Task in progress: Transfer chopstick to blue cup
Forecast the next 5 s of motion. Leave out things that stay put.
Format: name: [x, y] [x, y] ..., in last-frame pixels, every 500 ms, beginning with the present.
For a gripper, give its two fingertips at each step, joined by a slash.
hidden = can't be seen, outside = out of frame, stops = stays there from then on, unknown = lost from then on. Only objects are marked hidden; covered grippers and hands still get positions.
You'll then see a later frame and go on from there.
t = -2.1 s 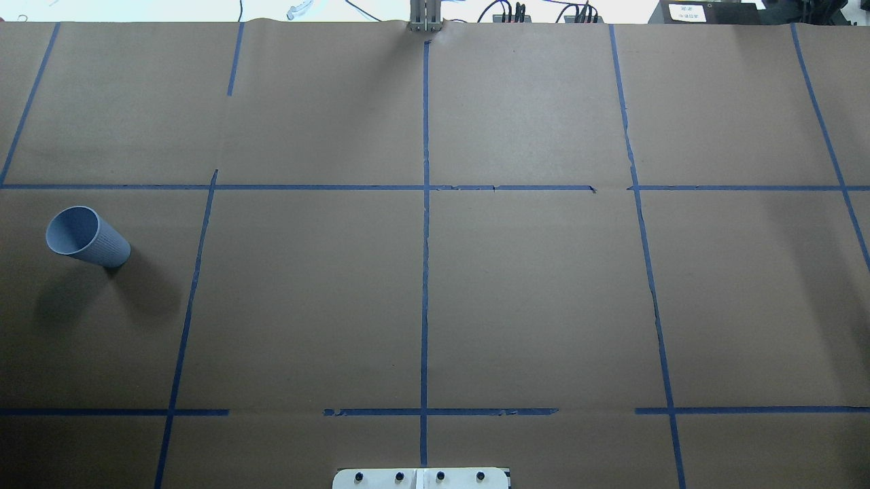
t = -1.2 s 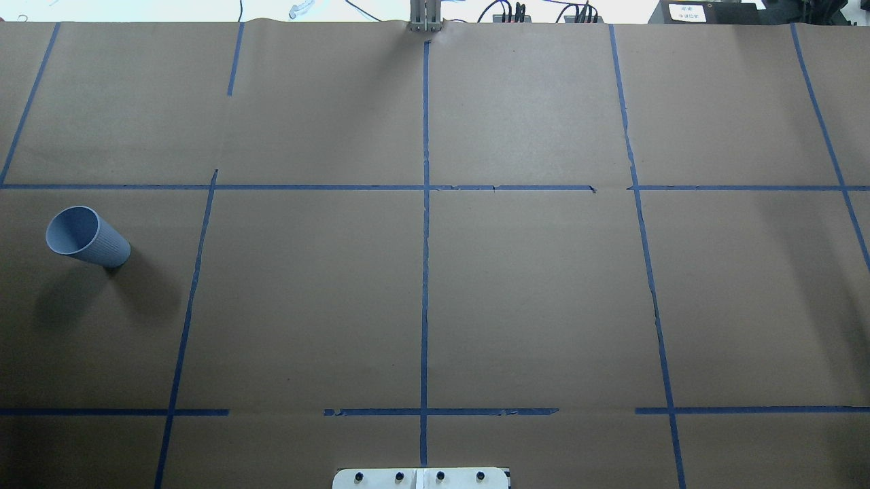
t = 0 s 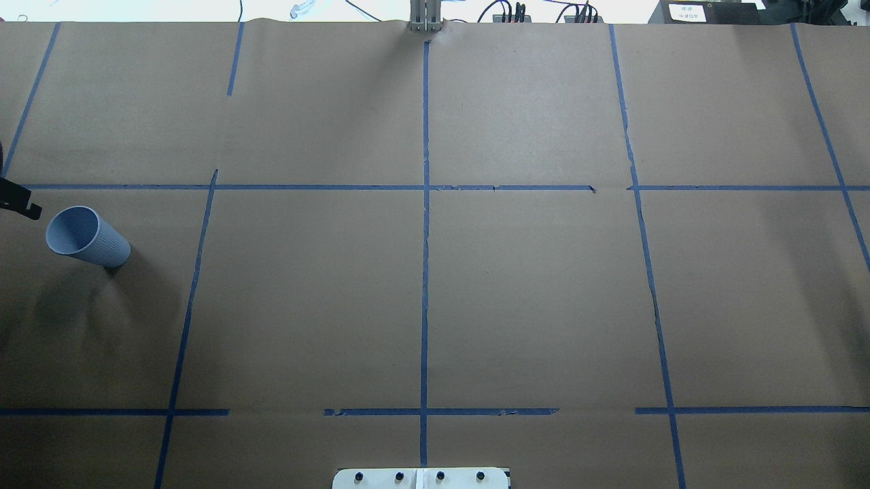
blue cup: [88, 238] [88, 238] [154, 206] [261, 194] [387, 205] [406, 224] [421, 242] [421, 248] stops
robot's left gripper: outside/[37, 216] [31, 229]/[79, 228] [93, 222]/[108, 221] [247, 186]/[249, 186] [369, 211]/[371, 210] [393, 229]/[396, 228] [398, 245]/[400, 244] [396, 250]/[408, 249] [349, 220]/[402, 210] [283, 166]/[344, 151] [265, 156]/[325, 141]

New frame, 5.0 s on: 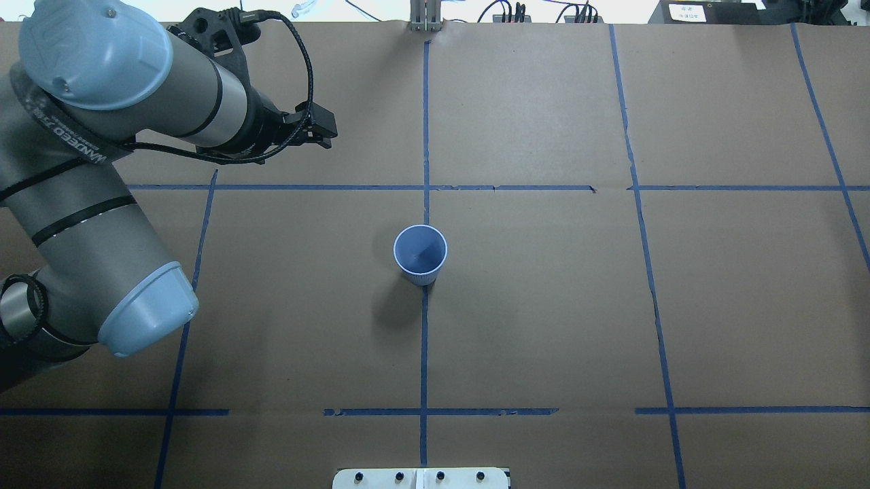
pink chopstick: hidden hidden hidden hidden hidden hidden hidden hidden hidden [813, 68] [674, 89]
robot's left gripper: [265, 156]/[325, 141] [261, 159]/[320, 145] [259, 161]/[319, 147] [263, 159]/[322, 145] [264, 159]/[323, 144] [266, 159]/[325, 143] [271, 160]/[328, 142] [271, 160]/[328, 142] [270, 160]/[327, 142] [257, 155]/[312, 137] [232, 142]/[287, 127]
robot's right gripper: outside outside outside outside outside outside outside outside outside outside [732, 97]/[735, 93]

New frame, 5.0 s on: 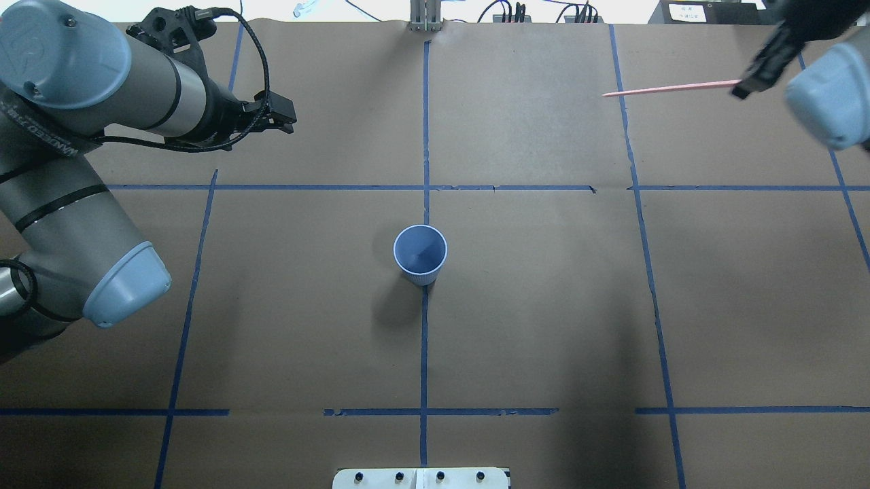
pink chopstick: [676, 88] [558, 135] [499, 189] [469, 224] [452, 246] [438, 258] stops
robot's left gripper: [232, 143]/[287, 127] [224, 140]/[278, 125] [217, 140]/[270, 127] [220, 139]/[271, 126] [220, 140]/[271, 127] [220, 141]/[271, 128] [221, 141]/[272, 128] [200, 139]/[252, 132] [113, 152]/[165, 159] outside/[10, 155] outside
robot's right gripper: [734, 97]/[737, 92] [610, 151]/[614, 147] [554, 207]/[559, 203] [519, 243]/[524, 238] [504, 263]/[508, 258] [486, 272]/[490, 267] [476, 285]/[498, 251] [546, 215]/[588, 171] [716, 144]/[772, 120] [851, 103]/outside outside

